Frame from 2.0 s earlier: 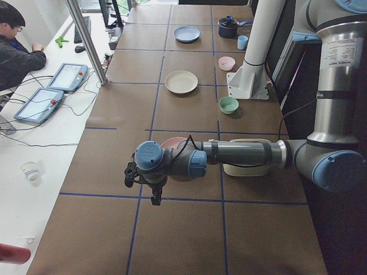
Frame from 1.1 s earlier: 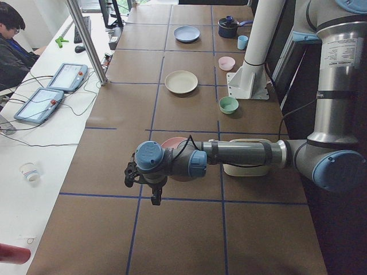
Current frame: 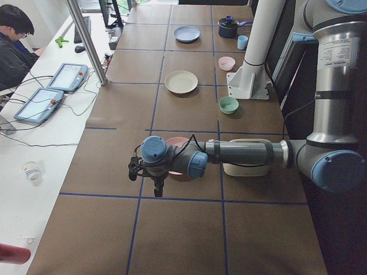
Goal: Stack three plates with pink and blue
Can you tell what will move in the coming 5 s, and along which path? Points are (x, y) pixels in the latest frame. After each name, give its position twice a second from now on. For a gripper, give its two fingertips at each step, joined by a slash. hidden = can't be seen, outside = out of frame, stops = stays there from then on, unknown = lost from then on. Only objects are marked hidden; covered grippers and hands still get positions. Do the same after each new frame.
pink plate: (178, 156) (178, 156) (178, 156) (178, 156) (178, 156) (175, 150) (171, 142) (166, 128) (162, 108) (173, 83) (175, 81)
robot's left gripper: (161, 192)/(162, 172) (172, 184)/(172, 166) (177, 181)/(176, 164) (181, 182)/(180, 166) (181, 179)/(180, 170) (183, 175)/(183, 173) (178, 167)/(178, 167) (164, 148)/(164, 148) (168, 121)/(168, 120) (180, 94)/(180, 94) (190, 87)/(190, 86)
robot's right gripper: outside outside outside outside outside outside outside outside (181, 2)/outside (180, 10)/(181, 7) (181, 16)/(182, 12)

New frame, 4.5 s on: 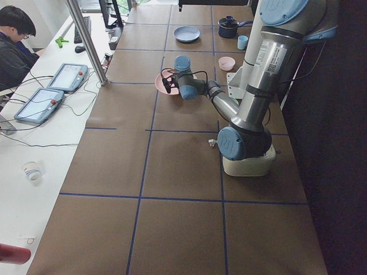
pink plate: (173, 82) (175, 81) (178, 79) (181, 77) (181, 79) stops
robot's left gripper: (180, 94)/(180, 94) (190, 87)/(190, 86) (191, 86)/(191, 86) (189, 87)/(189, 86) (188, 88)/(186, 83) (183, 91)/(177, 79) (181, 95)/(175, 83) (181, 97)/(175, 85) (181, 99)/(174, 87) (179, 109)/(174, 97) (173, 131)/(171, 117)
robot's right gripper: (180, 10)/(181, 7) (181, 16)/(182, 12) (182, 17)/(183, 13) (182, 17)/(183, 13) (182, 17)/(183, 13) (183, 20)/(183, 16) (185, 26)/(186, 22) (186, 28)/(187, 24) (187, 28)/(187, 26) (187, 27)/(187, 26) (184, 25)/(184, 25)

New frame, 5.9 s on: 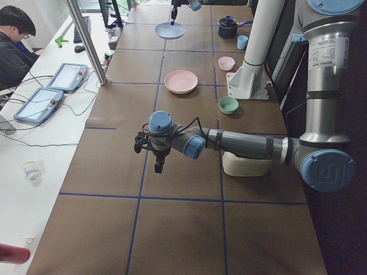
blue plate: (170, 30) (174, 44) (177, 58) (180, 73) (181, 77) (181, 80) stops
robot's left gripper: (161, 170)/(164, 153) (159, 180)/(164, 162) (160, 182)/(165, 164) (160, 182)/(165, 164) (159, 181)/(164, 163) (159, 182)/(164, 164) (160, 188)/(165, 169) (165, 199)/(169, 178) (166, 204)/(169, 183) stops
robot's right gripper: (172, 24)/(172, 24) (172, 37)/(172, 37) (179, 58)/(179, 58) (182, 64)/(182, 64) (182, 64)/(183, 62) (178, 57)/(180, 52) (173, 34)/(172, 28) (175, 15)/(173, 9) (181, 7)/(180, 2) (183, 4)/outside outside

